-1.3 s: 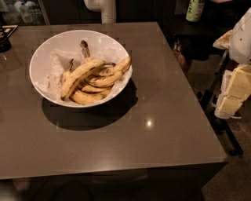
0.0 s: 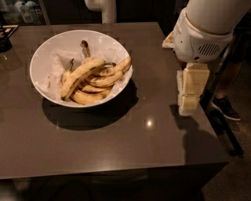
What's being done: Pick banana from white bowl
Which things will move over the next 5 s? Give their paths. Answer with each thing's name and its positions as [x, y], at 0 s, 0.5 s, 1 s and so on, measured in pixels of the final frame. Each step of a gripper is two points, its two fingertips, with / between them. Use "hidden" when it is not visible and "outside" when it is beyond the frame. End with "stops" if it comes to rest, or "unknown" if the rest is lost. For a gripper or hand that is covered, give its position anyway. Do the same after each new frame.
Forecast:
robot gripper: [185, 114]/[164, 46] [168, 104]/[144, 44] [152, 94]/[125, 44] [147, 91]/[120, 42] [139, 82]/[109, 37] [122, 74]/[88, 32] [114, 73]/[81, 32] [106, 76]/[79, 37] [97, 79]/[77, 46] [94, 82]/[77, 53] [91, 85]/[76, 60]

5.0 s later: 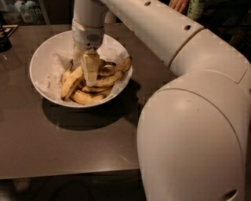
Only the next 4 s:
spotted yellow banana: [82, 73] [82, 73] [83, 73] [83, 73] [86, 73] [89, 72] [92, 75] [95, 80] [101, 87]
robot gripper: [91, 85]/[76, 60] [90, 88]/[78, 67] [87, 84]/[81, 69] [88, 82]/[83, 69] [92, 82]/[87, 69] [97, 82]/[90, 68] [98, 85]/[93, 71] [102, 92]/[96, 76] [106, 100]/[102, 83]

